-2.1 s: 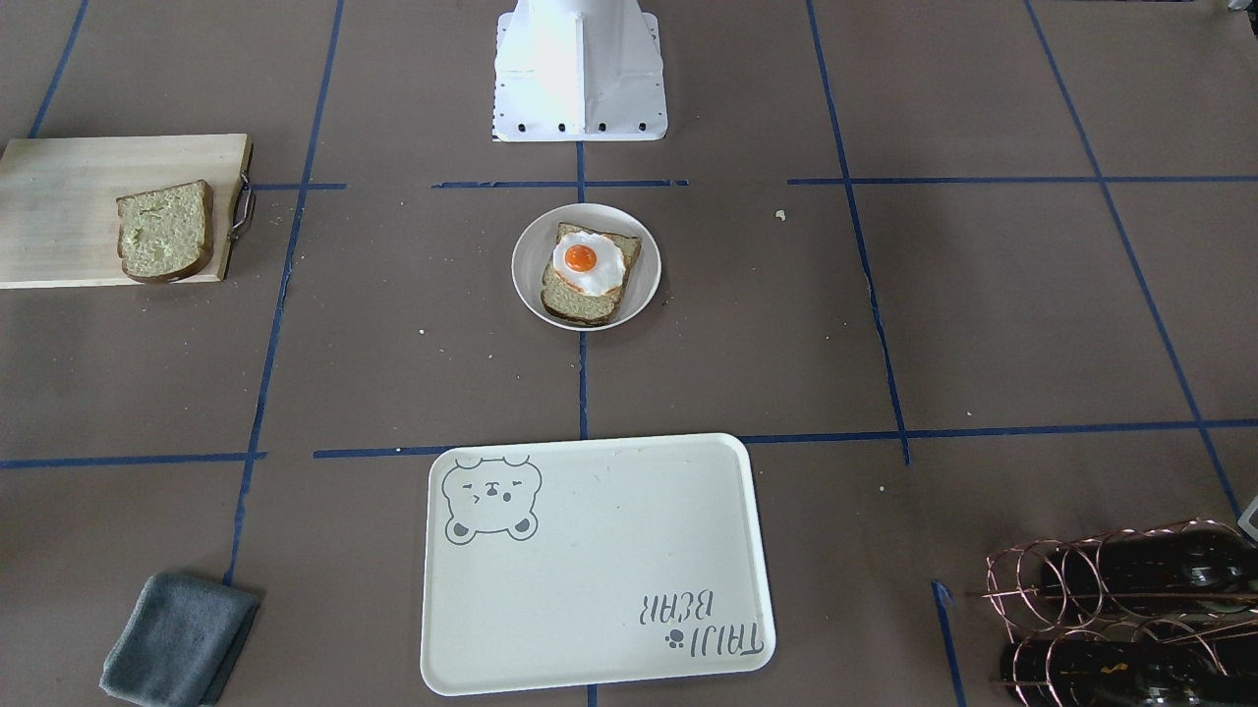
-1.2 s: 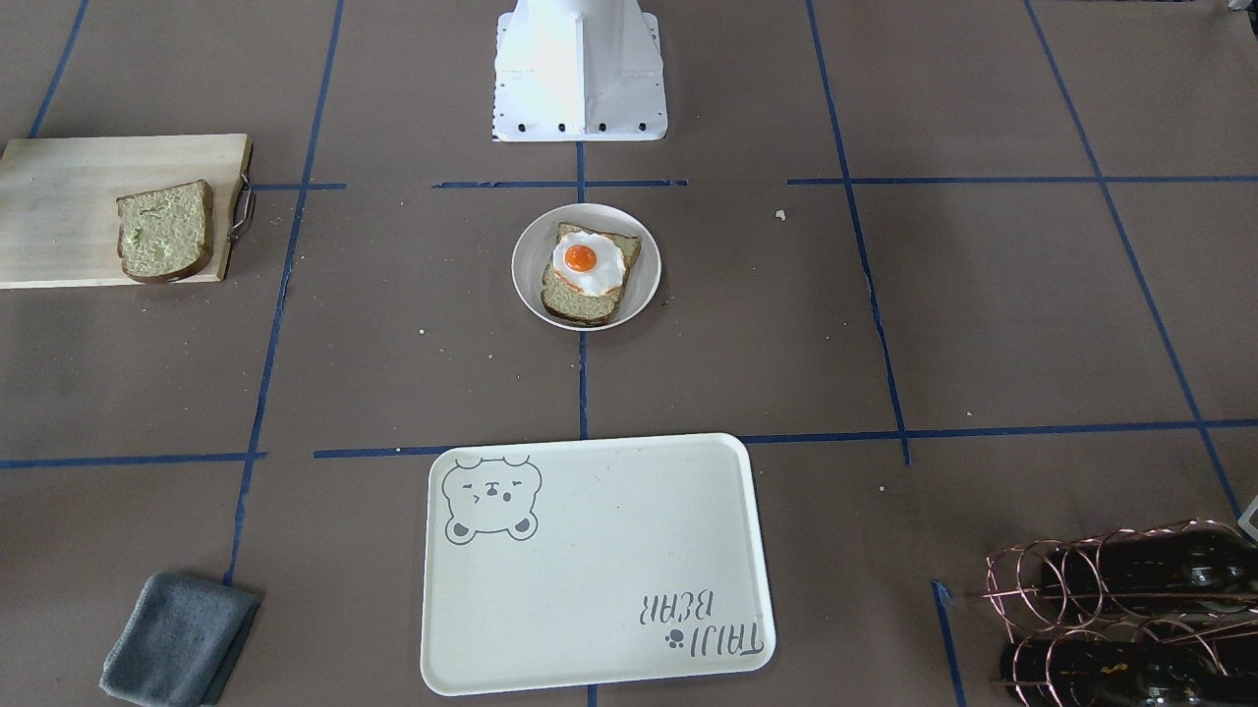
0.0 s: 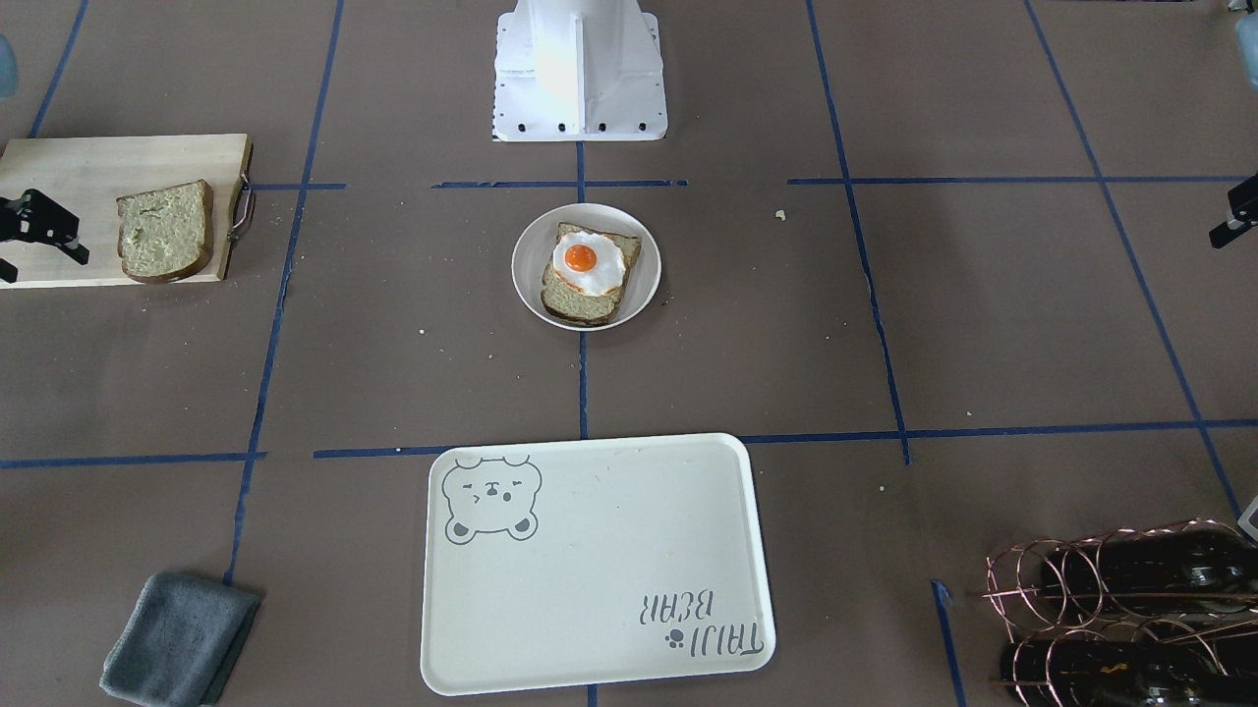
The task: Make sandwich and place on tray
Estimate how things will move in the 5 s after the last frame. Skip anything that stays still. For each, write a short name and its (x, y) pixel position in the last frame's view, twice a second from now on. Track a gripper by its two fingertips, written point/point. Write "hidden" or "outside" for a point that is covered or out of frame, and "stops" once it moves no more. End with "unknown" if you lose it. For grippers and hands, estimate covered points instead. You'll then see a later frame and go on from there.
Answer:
plain bread slice: (165, 230) (165, 230) (165, 230) (171, 230) (193, 231) (221, 234) (275, 237) (426, 245) (547, 251) (585, 252) (588, 253)
robot's right gripper: (115, 256)/(56, 270) (137, 241)/(89, 251) (144, 239)/(104, 248) (135, 240)/(129, 241) (149, 225)/(144, 227) (149, 212)/(145, 213) (230, 238)/(227, 239) (393, 243)/(389, 244) (517, 244)/(514, 244) (553, 246)/(550, 246) (558, 247)/(554, 247)

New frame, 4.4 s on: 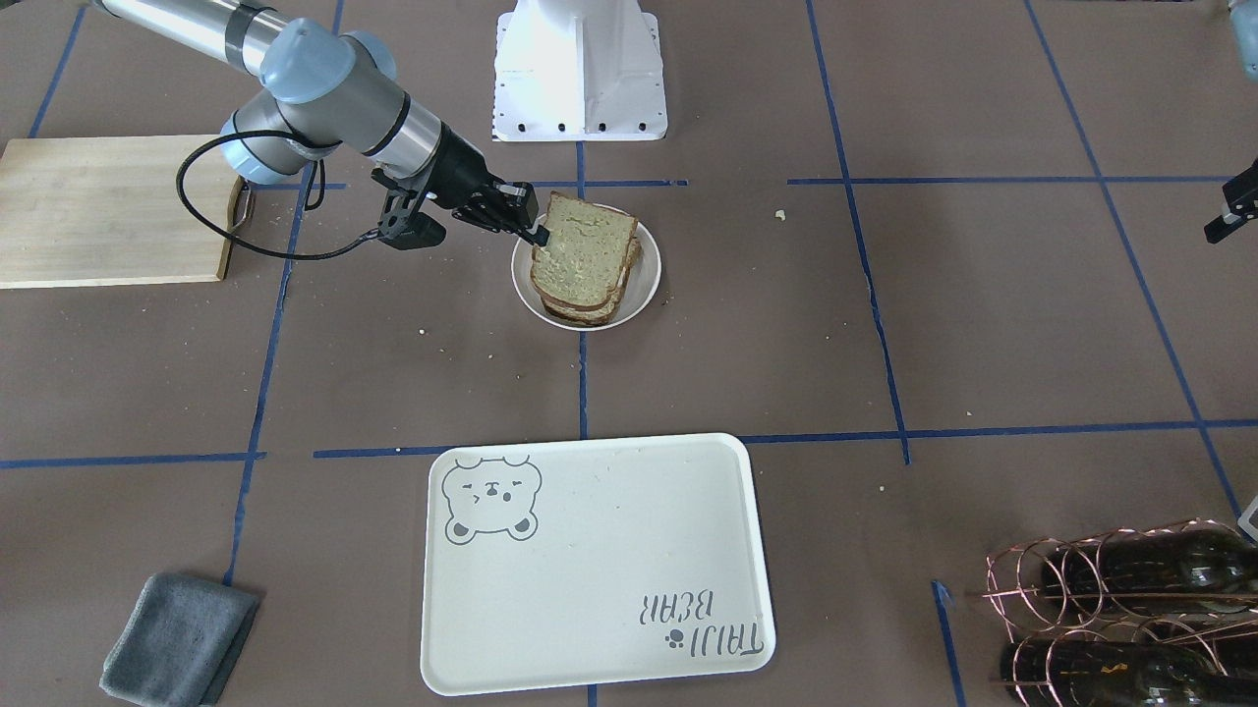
plain bread slice: (584, 251) (588, 253) (592, 255) (594, 255) (594, 255) (594, 255) (594, 255) (594, 255) (594, 255) (584, 274) (571, 299)
round white plate: (586, 265) (586, 265) (586, 265) (586, 265) (586, 265) (586, 265) (586, 265) (586, 265) (586, 265) (576, 284) (563, 310)
bread slice with fried egg: (588, 273) (588, 273) (588, 273) (588, 273) (588, 273) (588, 273) (588, 273) (588, 273) (588, 273) (579, 292) (567, 318)
robot's left gripper: outside/(1212, 237) outside/(1211, 236) (1142, 278)/(1075, 254) (850, 249)/(800, 228) (711, 252)/(685, 243) (681, 271)/(659, 263) (667, 281)/(645, 274) (656, 280)/(638, 274) (652, 278)/(639, 274) (648, 279)/(640, 276) (638, 272)/(635, 272)
robot's right gripper: (551, 245)/(547, 246) (558, 247)/(555, 247) (559, 251)/(529, 254) (464, 284)/(417, 285) (337, 307)/(291, 306) (308, 305)/(261, 304) stops

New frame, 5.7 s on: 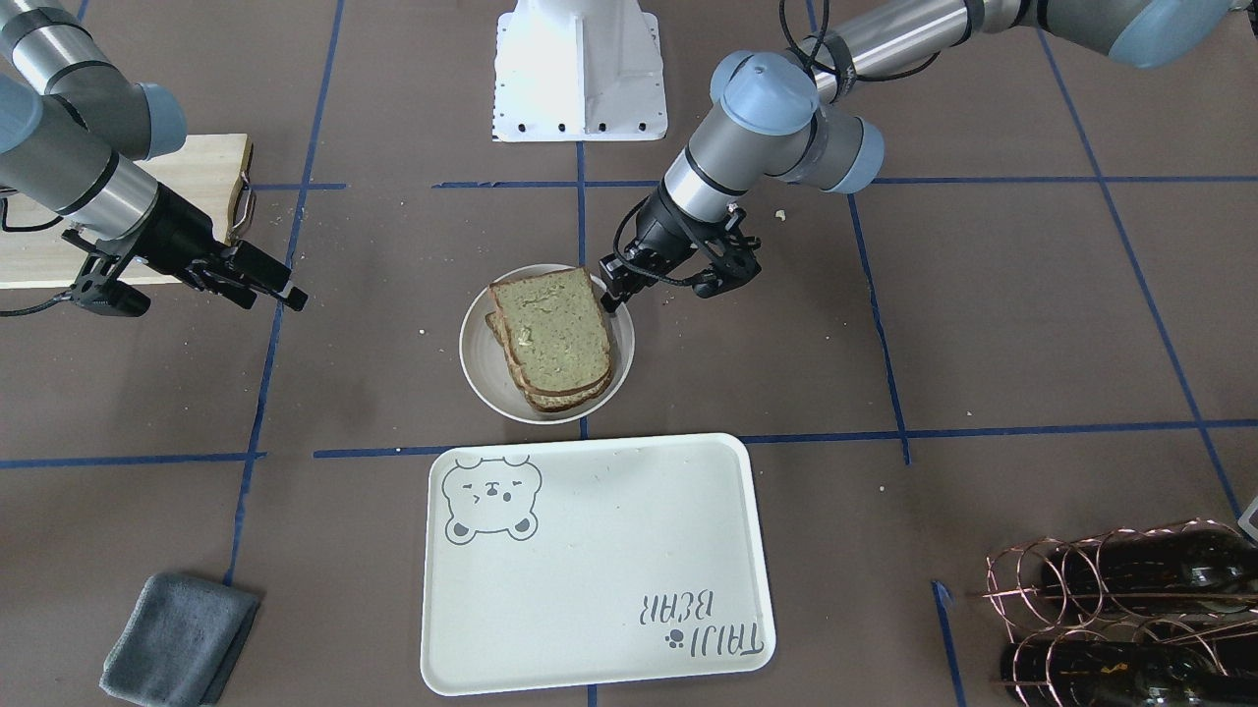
plain bread slice: (554, 332) (563, 467) (585, 522) (596, 544) stops
round white plate: (546, 344) (557, 479) (580, 531) (592, 552) stops
bread slice with fried egg: (550, 352) (559, 487) (579, 535) (590, 554) stops
robot's left gripper: (607, 309)/(604, 310) (599, 425)/(597, 427) (630, 482)/(628, 485) (634, 477)/(621, 491) (690, 446)/(677, 458) (866, 382)/(848, 385) (1176, 337)/(1149, 333) outside outside outside outside
robot's right gripper: (302, 306)/(256, 304) (297, 306)/(250, 304) (293, 303)/(247, 301) (293, 302)/(247, 301) (272, 310)/(227, 307) (143, 331)/(95, 327) outside outside outside outside outside

